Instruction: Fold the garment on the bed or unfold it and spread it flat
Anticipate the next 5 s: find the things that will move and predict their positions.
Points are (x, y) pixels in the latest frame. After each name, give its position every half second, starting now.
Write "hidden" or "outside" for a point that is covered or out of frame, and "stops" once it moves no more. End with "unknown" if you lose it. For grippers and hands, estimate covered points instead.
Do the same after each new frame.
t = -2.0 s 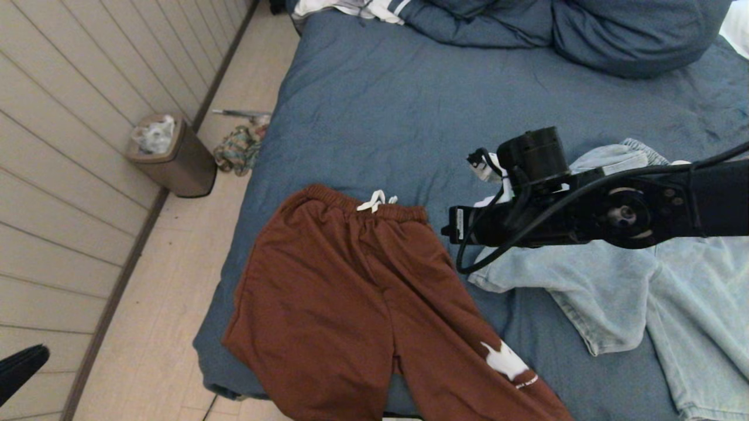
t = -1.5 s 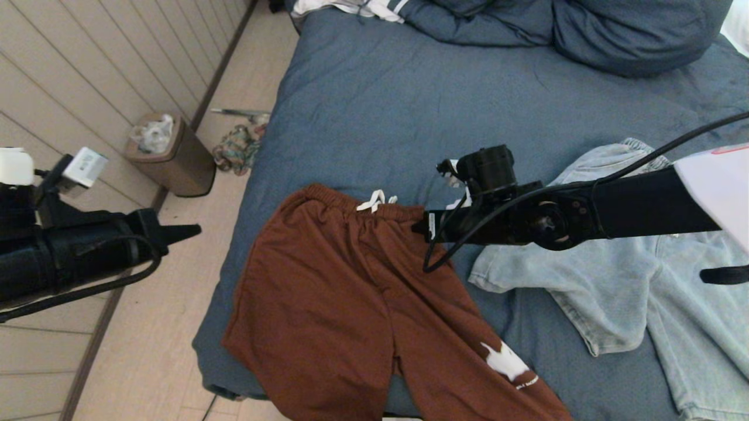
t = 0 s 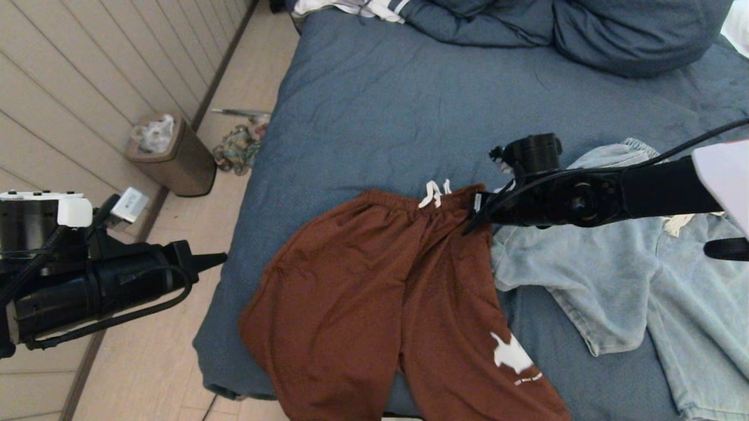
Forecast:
brown shorts: (391, 308) (412, 298) (405, 292) (394, 306) (391, 308) (391, 308) (391, 308) (391, 308) (391, 308) (389, 307) (385, 305)
robot's left gripper: (208, 262) (208, 265) (210, 268) (212, 271) (214, 272) (214, 273) (214, 273) stops
robot's right gripper: (487, 210) (519, 185) (429, 166) (373, 204) (355, 225) (376, 201) (486, 257) (527, 308) (521, 331) (518, 335) (509, 320)

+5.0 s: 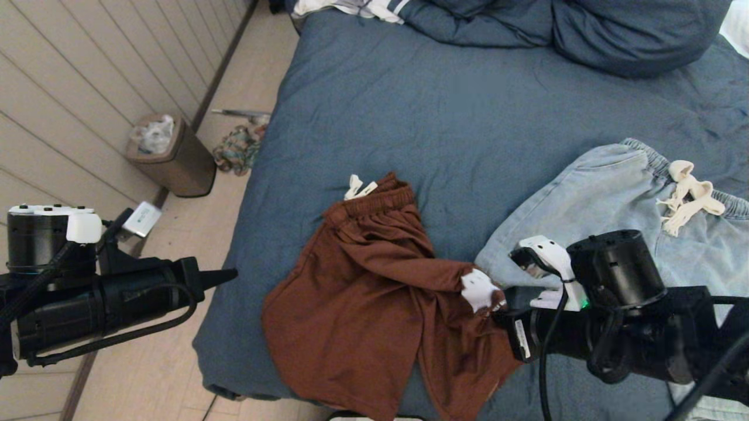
brown shorts: (385, 305) (367, 304) (352, 303) (350, 302) stops
robot's left gripper: (219, 277) (201, 259) (181, 247) (180, 247) (182, 248) (199, 228) (250, 200) (294, 205) (301, 207) (299, 205) (281, 180)
robot's right gripper: (509, 320) (428, 331) (334, 377) (325, 414) (335, 396) (379, 277) (408, 202) (428, 188) (422, 189) (409, 207) (407, 206)

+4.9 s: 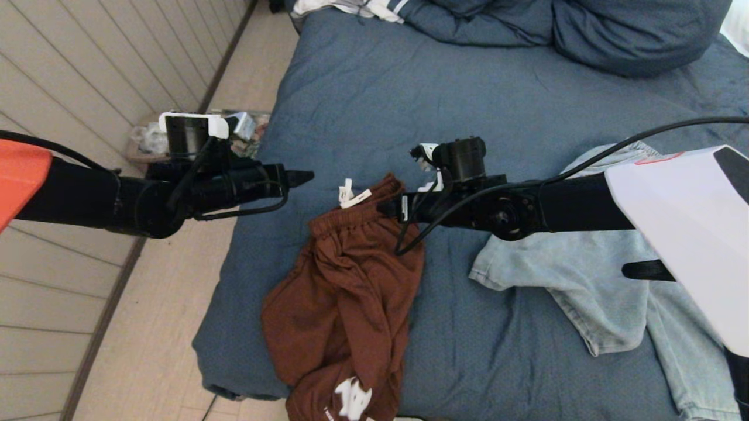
brown shorts: (346, 299) (346, 299) (346, 299) (346, 299) (346, 299) (346, 297) (346, 296) (346, 296) (347, 294) (348, 290) (349, 279)
robot's left gripper: (281, 178) (293, 202) (297, 229) (308, 226) (311, 224) (309, 211) (311, 205) (316, 206) (322, 207) (326, 199) (312, 161)
robot's right gripper: (407, 206) (408, 203) (408, 202) (408, 201) (402, 207) (393, 210) (393, 209) (394, 206) (394, 205) (398, 197) (407, 178)

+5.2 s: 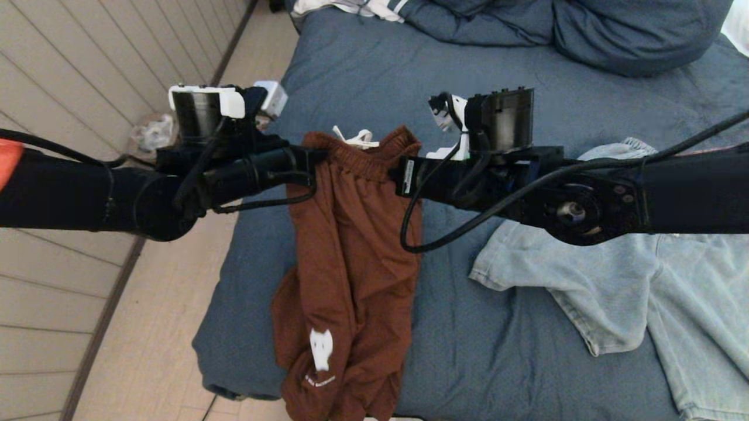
brown shorts: (350, 272) (349, 255) (360, 231) (366, 220) (362, 236) (357, 263) (352, 284) (349, 290) stops
robot's left gripper: (305, 154) (295, 136) (305, 109) (308, 96) (283, 142) (256, 201) (265, 260) (274, 289) (261, 274) (248, 208) (262, 218)
robot's right gripper: (405, 175) (403, 161) (430, 133) (429, 126) (431, 174) (435, 222) (432, 282) (437, 305) (429, 266) (400, 226) (362, 214)

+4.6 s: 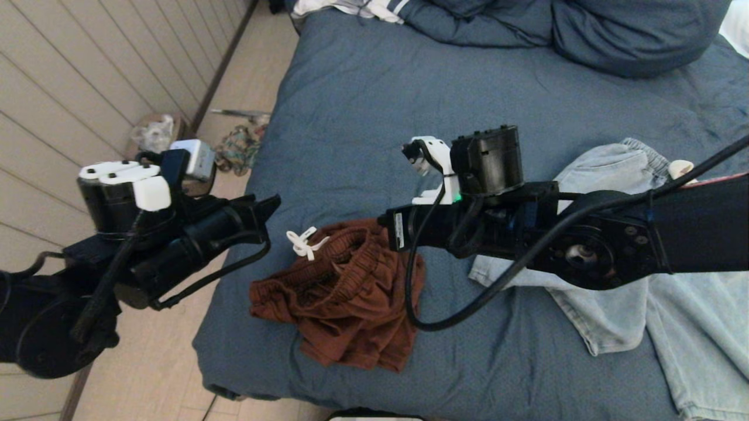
brown shorts: (345, 292) (345, 293) (344, 295) (343, 297) (343, 299) (343, 299) (344, 301) (346, 303) (350, 307) (353, 312) (355, 313)
robot's left gripper: (252, 204) (262, 222) (261, 222) (262, 226) (263, 231) (270, 230) (311, 251) (334, 286) (336, 293) (327, 276) (301, 243)
robot's right gripper: (392, 220) (358, 220) (373, 271) (380, 316) (380, 375) (388, 330) (359, 294) (358, 314) (415, 324) (430, 325) (430, 289)

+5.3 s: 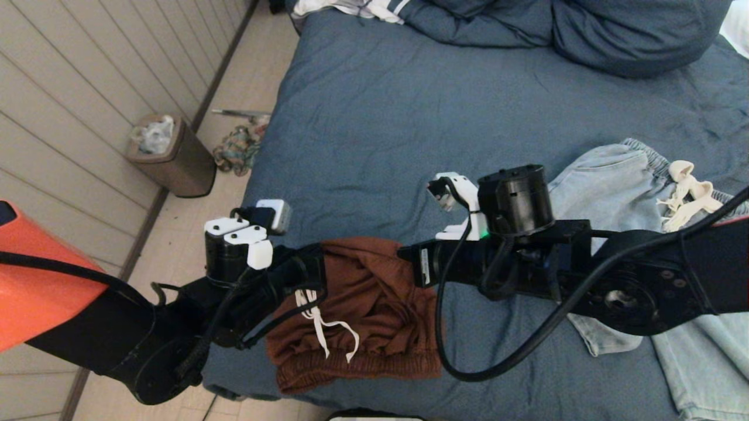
robot's left gripper: (309, 252) (338, 299) (339, 311) (336, 307) (299, 260) (287, 245) (287, 247) (285, 250) (286, 254) stops
robot's right gripper: (412, 256) (388, 291) (415, 234) (411, 244) (383, 283) (349, 340) (352, 316) (375, 292) (375, 299) (372, 308) (367, 312)

